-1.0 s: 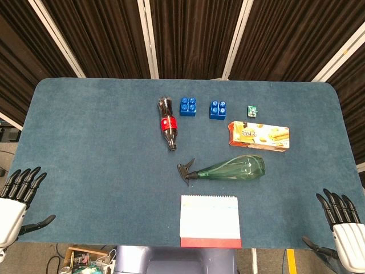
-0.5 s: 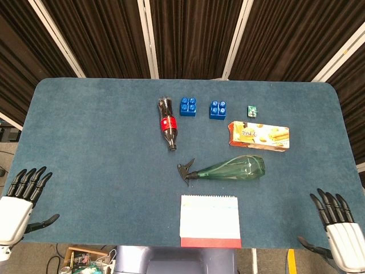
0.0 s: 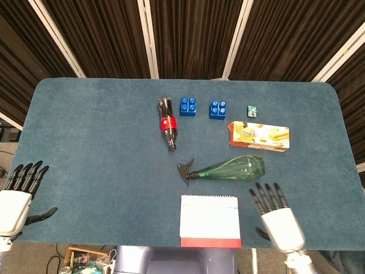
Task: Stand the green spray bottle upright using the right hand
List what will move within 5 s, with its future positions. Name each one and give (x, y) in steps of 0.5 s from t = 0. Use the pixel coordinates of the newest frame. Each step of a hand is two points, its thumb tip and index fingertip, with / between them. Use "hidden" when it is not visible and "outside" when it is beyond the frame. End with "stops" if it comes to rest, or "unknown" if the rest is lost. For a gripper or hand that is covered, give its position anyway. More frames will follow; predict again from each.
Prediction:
green spray bottle: (230, 170) (230, 170) (230, 170) (230, 170) (231, 167) (234, 163) (235, 157) (230, 151) (224, 154) (227, 156) (223, 163)
left hand: (57, 208)/(48, 166) (59, 204)/(51, 163) (57, 198)/(47, 158) (57, 195)/(47, 155) (57, 194)/(47, 154) (58, 193)/(48, 153) (59, 194)/(49, 153) (60, 196)/(51, 155) (60, 198)/(52, 157) (63, 199)/(55, 158) (65, 199)/(58, 158)
right hand: (255, 228)/(250, 190) (221, 207)/(209, 171) (214, 184)/(208, 157) (209, 178)/(203, 154) (211, 175)/(203, 150) (214, 172)/(208, 149) (215, 168)/(211, 148) (214, 163)/(212, 143) (216, 163)/(216, 139) (225, 165)/(233, 142) (221, 171)/(230, 147)

